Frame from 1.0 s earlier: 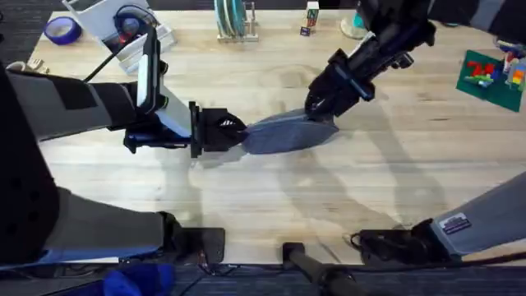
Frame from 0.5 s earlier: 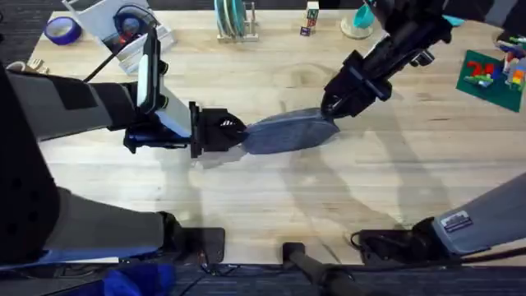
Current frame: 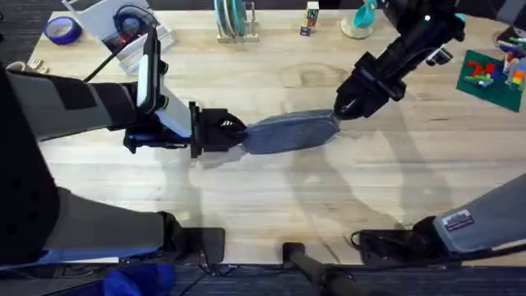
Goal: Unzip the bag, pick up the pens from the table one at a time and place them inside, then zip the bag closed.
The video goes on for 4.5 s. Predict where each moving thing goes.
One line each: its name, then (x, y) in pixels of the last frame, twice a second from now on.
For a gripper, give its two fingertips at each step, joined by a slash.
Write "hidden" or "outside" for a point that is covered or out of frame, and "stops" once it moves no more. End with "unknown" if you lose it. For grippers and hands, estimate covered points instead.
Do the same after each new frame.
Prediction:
robot's left gripper: (247, 131)/(247, 131) (247, 131)/(247, 131) (248, 131)/(248, 131) (248, 131)/(248, 131) (247, 131)/(247, 131) (247, 126)/(248, 138) (244, 114)/(249, 150) (241, 101)/(245, 138) (221, 74)/(231, 115) (192, 79)/(218, 119)
robot's right gripper: (341, 115)/(341, 115) (350, 116)/(351, 116) (353, 116)/(353, 116) (351, 128)/(351, 128) (377, 133)/(377, 133) (361, 125)/(397, 142) (361, 125)/(397, 142) (368, 122)/(406, 138) (388, 94)/(434, 109) (406, 85)/(460, 90)

